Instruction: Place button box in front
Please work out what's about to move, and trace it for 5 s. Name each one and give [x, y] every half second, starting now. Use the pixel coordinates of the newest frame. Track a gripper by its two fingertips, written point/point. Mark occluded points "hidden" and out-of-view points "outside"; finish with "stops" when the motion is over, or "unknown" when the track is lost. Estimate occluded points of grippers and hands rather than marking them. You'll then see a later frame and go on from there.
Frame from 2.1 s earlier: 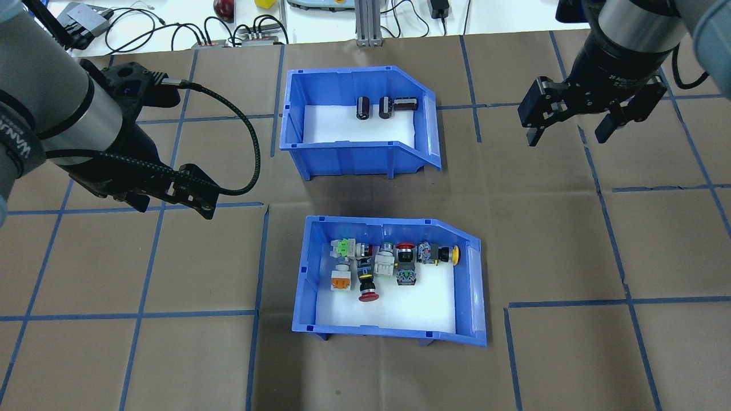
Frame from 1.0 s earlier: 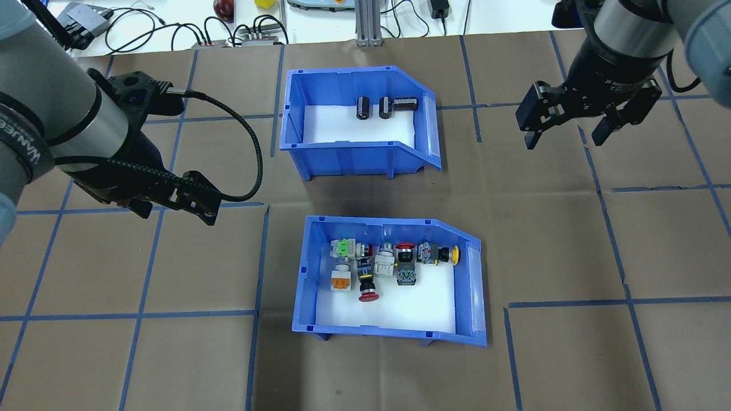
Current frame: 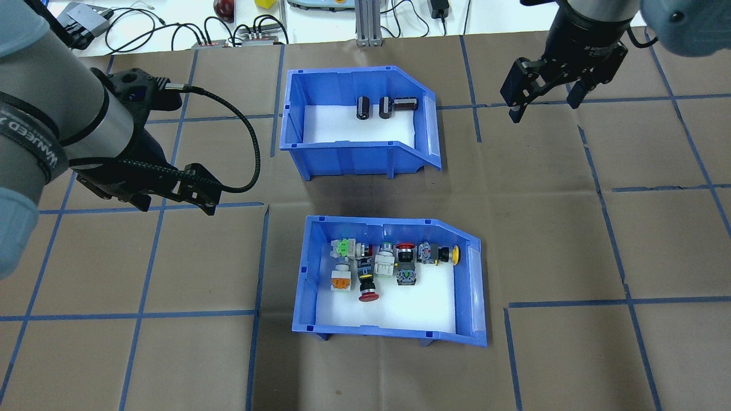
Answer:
blue bin with push buttons: [388, 280] [388, 280] [388, 280] [388, 280] [388, 280] [388, 280] [388, 280] [388, 280] [388, 280] [389, 276] [382, 173]
blue bin with black capacitors: [360, 122] [360, 122] [360, 122] [360, 122] [360, 122] [360, 122] [362, 118] [372, 101] [443, 63] [513, 52] [584, 76]
left gripper: [144, 210]/[211, 213] [146, 231]/[215, 211] [176, 306]/[231, 251] [251, 365]/[278, 294] [292, 376]/[304, 307] [326, 368]/[331, 305] [357, 350]/[358, 297] [364, 354]/[367, 307] [364, 345]/[367, 323] [364, 340]/[367, 323] [355, 225]/[356, 210]
right gripper: [515, 121]/[573, 107] [477, 111]/[519, 83] [400, 113]/[421, 74] [356, 136]/[363, 91] [339, 162]/[340, 114] [337, 168]/[337, 125] [339, 159]/[339, 128] [350, 136]/[350, 119] [424, 92]/[424, 76] [501, 76]/[502, 60] [592, 101]/[593, 85]

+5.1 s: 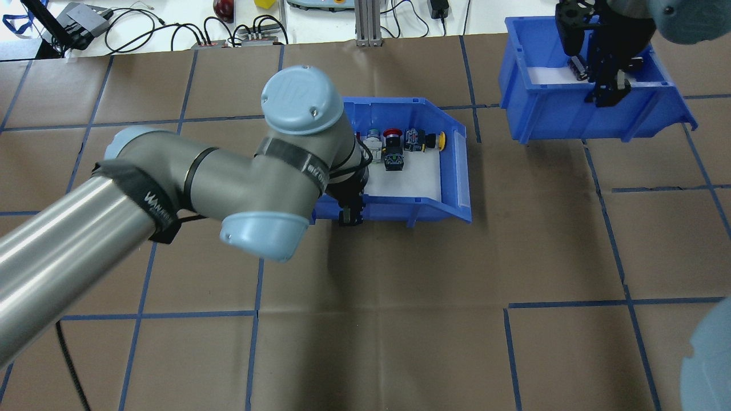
blue bin with push buttons: [382, 160] [389, 124] [389, 111] [385, 118] stops
blue bin with black capacitors: [593, 79] [609, 105] [612, 123] [609, 130] [608, 134] [604, 149] [562, 194] [536, 212] [487, 229] [456, 246] [435, 253]
left gripper: [354, 211]/[355, 196] [366, 164]/[366, 151] [369, 144]/[368, 128] [364, 145]/[363, 126] [341, 147]/[352, 105] [302, 153]/[332, 108] [189, 171]/[261, 148] [116, 189]/[191, 185] [113, 207]/[186, 209] [132, 201]/[203, 207] [135, 196]/[206, 202]
right gripper: [603, 104]/[604, 88] [629, 139]/[628, 123] [637, 161]/[635, 145] [633, 169]/[631, 153] [631, 174]/[629, 158] [623, 191]/[621, 175] [565, 242]/[563, 226] [530, 266]/[528, 250] [476, 291]/[475, 275] [440, 314]/[439, 298] [420, 322]/[419, 306]

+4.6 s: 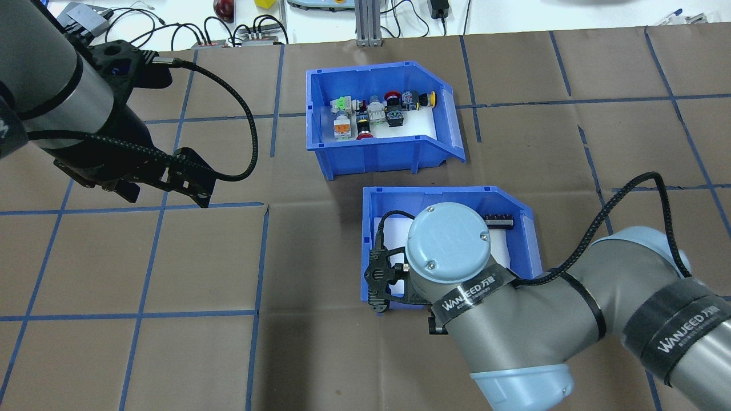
blue bin with black capacitors: [452, 249] [427, 254] stops
right gripper: [436, 317]/[435, 301] [413, 324]/[412, 308] [410, 322]/[409, 306] [408, 321]/[408, 300] [406, 325]/[405, 283] [419, 310]/[418, 251] [486, 228]/[503, 178] [524, 181]/[559, 144] [537, 159]/[591, 140] [536, 149]/[607, 153] [535, 152]/[605, 155]

